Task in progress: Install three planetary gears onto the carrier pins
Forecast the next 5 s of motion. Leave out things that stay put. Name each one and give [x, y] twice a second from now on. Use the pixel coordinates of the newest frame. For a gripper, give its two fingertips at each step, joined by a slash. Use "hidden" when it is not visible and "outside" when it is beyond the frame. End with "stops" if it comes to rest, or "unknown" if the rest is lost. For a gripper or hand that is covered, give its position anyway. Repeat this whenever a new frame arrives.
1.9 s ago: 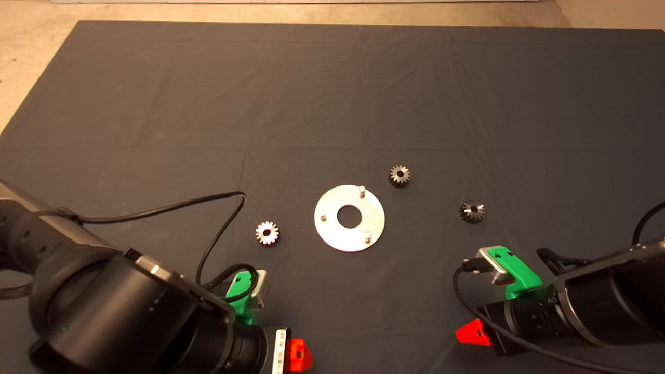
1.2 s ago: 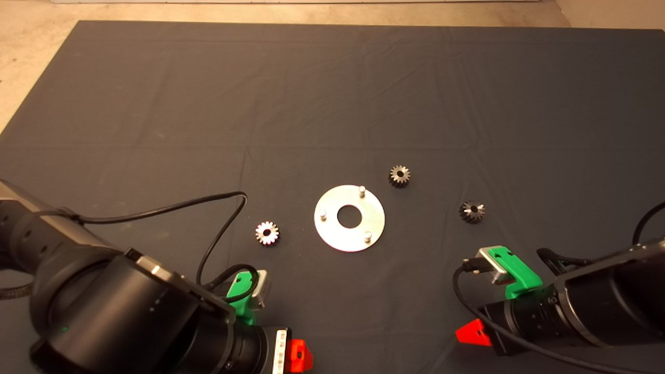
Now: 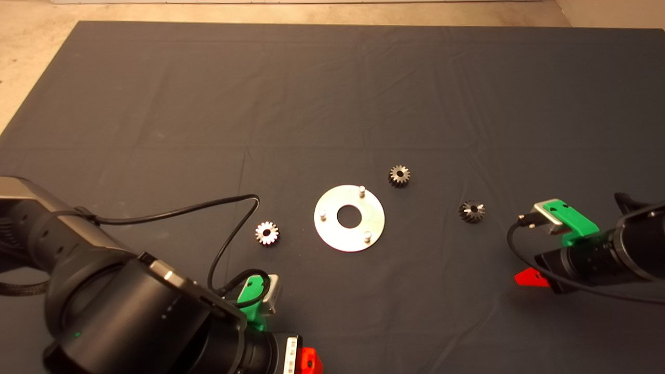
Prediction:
robot's left gripper: [248, 373]/[313, 372] outside/[315, 373] outside outside outside stops
robot's right gripper: [521, 280]/[554, 271] [513, 251]/[547, 245] [484, 244]/[515, 237] [476, 241]/[505, 235] [472, 235]/[500, 228] [467, 231]/[494, 225] [465, 224]/[493, 219] [459, 222]/[486, 217] [460, 220]/[483, 216] [462, 219]/[481, 216] [464, 217]/[480, 214]

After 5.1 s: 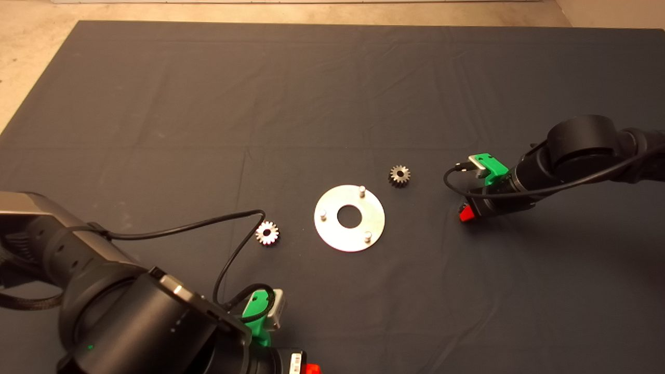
small metal gear: [471, 211] [471, 211] [471, 211] [468, 202] [450, 207] [409, 231] [384, 237] [378, 236] [375, 238] [372, 240] [369, 237]
robot's right gripper: [465, 217]/[480, 214] [465, 216]/[480, 213] [466, 216]/[479, 213] [464, 216]/[477, 213] [452, 220]/[464, 215] [407, 243]/[418, 233] [385, 246]/[395, 234] [381, 241]/[390, 228] [376, 241]/[385, 228] [372, 248]/[380, 235] [367, 246]/[375, 233]

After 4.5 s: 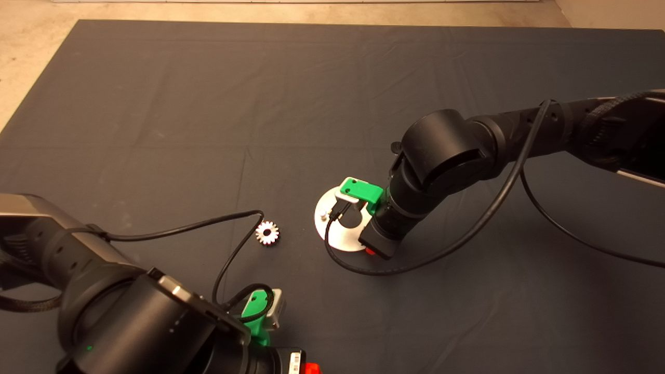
robot's left gripper: outside outside outside outside outside outside outside stops
robot's right gripper: [372, 248]/[380, 235] [366, 246]/[375, 233] [364, 240]/[373, 227] [364, 239]/[372, 227] [364, 241]/[372, 228] [364, 242]/[372, 229] [364, 243]/[371, 230] [369, 238]/[376, 225] stops

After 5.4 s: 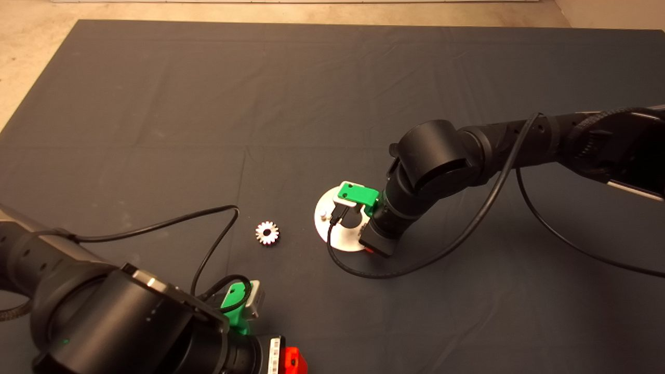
robot's right gripper: [369, 245]/[376, 232] [369, 245]/[376, 231] [369, 242]/[375, 229] [367, 238]/[374, 226] [368, 237]/[375, 224] [367, 237]/[375, 224] [367, 237]/[375, 224] [367, 238]/[375, 223] [365, 240]/[377, 219] [383, 223]/[399, 198] [402, 205]/[422, 180]

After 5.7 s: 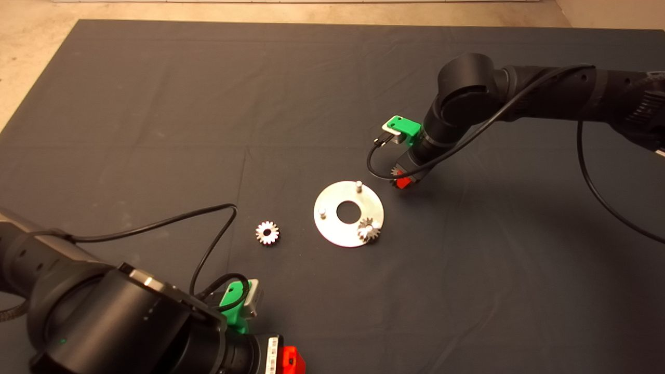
small metal gear: [400, 176] [400, 176] [400, 176] [400, 176] [400, 176] [400, 176] [400, 176] [400, 176] [398, 179] [394, 181] [384, 181]
robot's right gripper: [403, 185]/[425, 165] [402, 189]/[423, 171] [395, 198]/[416, 180] [392, 194]/[413, 177] [393, 192]/[411, 177] [397, 189]/[410, 177] [398, 187]/[408, 178] [398, 186]/[407, 178] [399, 186]/[407, 179] [394, 194]/[401, 186] [393, 182]/[400, 173]

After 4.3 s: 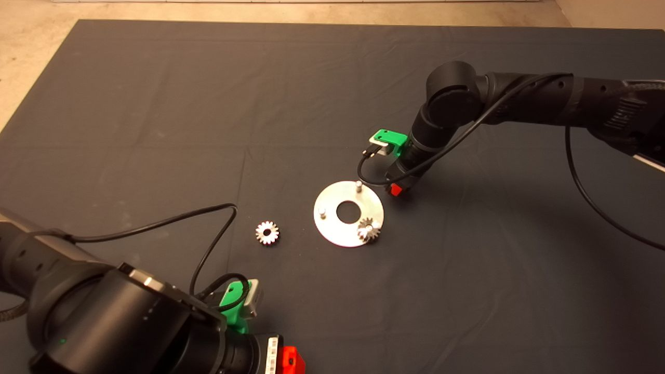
small metal gear: [396, 183] [392, 180] [374, 184] [364, 184] [367, 183] [362, 182] stops
robot's right gripper: [397, 191]/[404, 184] [394, 188]/[401, 179] [383, 189]/[390, 180] [362, 192]/[369, 182] [373, 190]/[380, 180] [368, 190]/[375, 180] [361, 189]/[368, 179] [363, 193]/[370, 184] [364, 193]/[371, 183] stops

